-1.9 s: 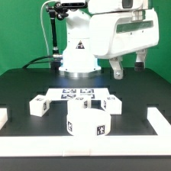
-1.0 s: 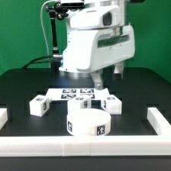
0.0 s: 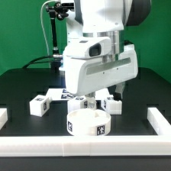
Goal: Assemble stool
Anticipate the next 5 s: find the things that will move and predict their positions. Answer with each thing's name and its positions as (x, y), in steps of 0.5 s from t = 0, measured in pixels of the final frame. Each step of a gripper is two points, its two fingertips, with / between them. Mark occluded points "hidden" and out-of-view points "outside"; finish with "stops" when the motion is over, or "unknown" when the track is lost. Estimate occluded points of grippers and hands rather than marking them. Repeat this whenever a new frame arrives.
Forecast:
white round stool seat: (89, 123) (89, 123) (89, 123) (89, 123) (88, 123) (87, 123) (93, 124) (120, 127) (137, 129) (136, 129) (134, 129)
gripper: (96, 109)/(115, 101) (95, 110)/(114, 102) (94, 117)/(114, 109) (91, 124)/(111, 115) (98, 121)/(105, 118) (101, 120)/(102, 119) (106, 119)/(107, 119) (138, 124)/(139, 123) (148, 126)/(148, 126) (147, 126)/(148, 126) (134, 125)/(146, 117)

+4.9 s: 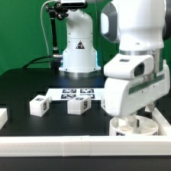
gripper: (138, 129)/(146, 124) (124, 101)/(140, 95) (114, 92)/(134, 87) (109, 93)/(135, 89) (107, 97)/(134, 95) (108, 99)/(135, 98) (104, 99)/(130, 99) (101, 99)/(127, 100) (100, 103)/(124, 103) (101, 106)/(125, 106) (106, 107)/(120, 107)

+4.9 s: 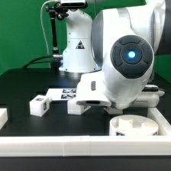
white stool leg: (112, 104) (117, 94) (121, 87) (126, 87) (131, 75) (136, 72) (141, 77) (141, 79) (138, 81) (136, 84) (132, 87)
gripper: (104, 107)/(123, 107) (107, 107)/(119, 107) (115, 86)/(128, 86) (118, 90)/(131, 90) (124, 73)/(139, 73) (129, 76)/(144, 75) (133, 78)/(149, 77) (132, 82)/(148, 81) (131, 80)/(146, 79) (124, 84)/(139, 84) (124, 84)/(139, 85)

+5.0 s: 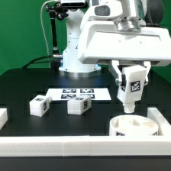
white round stool seat: (134, 129) (134, 129) (134, 129) (134, 129) (134, 129) (134, 129) (133, 129) (132, 129) (131, 129) (130, 129) (130, 129)
white stool leg: (132, 87) (146, 91) (151, 96) (152, 100) (152, 101) (153, 102) (153, 104) (151, 107) (151, 108) (151, 109) (151, 109)
gripper: (124, 84)/(139, 85) (145, 90)/(159, 90) (144, 93)/(157, 93) (148, 96)/(161, 96) (147, 99)/(159, 99) (147, 99)/(160, 99) (147, 100)/(160, 100) (146, 105)/(159, 105) (145, 105)/(158, 105) (138, 106)/(162, 106) (142, 93)/(168, 93)

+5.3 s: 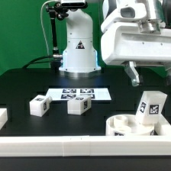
white round stool seat: (130, 129) (130, 129) (130, 129) (130, 129) (130, 129) (130, 129) (130, 129) (130, 129) (130, 128) (128, 127) (124, 124)
white stool leg: (151, 109) (151, 109) (151, 109) (151, 109) (151, 109) (151, 109) (151, 109) (151, 109) (150, 108) (149, 108) (145, 108)
gripper: (141, 85)/(168, 85) (133, 78)/(160, 76) (128, 79)/(154, 77) (131, 83)/(154, 80) (141, 83)/(151, 83) (147, 85)/(145, 85) (154, 91)/(146, 89) (156, 100)/(148, 97) (153, 103)/(148, 101) (151, 103)/(148, 101) (143, 104)/(147, 101)

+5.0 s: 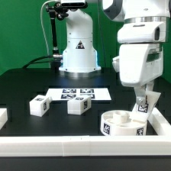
white round stool seat: (124, 124) (124, 123) (124, 123) (126, 122) (128, 123) (131, 124) (134, 125) stops
white stool leg: (145, 108) (143, 107) (141, 108) (141, 108) (142, 108) (144, 108) (146, 108) stops
gripper: (143, 104)/(147, 101) (140, 104)/(149, 101) (132, 104)/(146, 102) (132, 104)/(148, 102) (135, 103)/(152, 103) (142, 103)/(156, 104) (145, 102)/(153, 104) (149, 102)/(153, 105) (149, 98)/(155, 102) (140, 89)/(156, 90) (134, 90)/(162, 88)

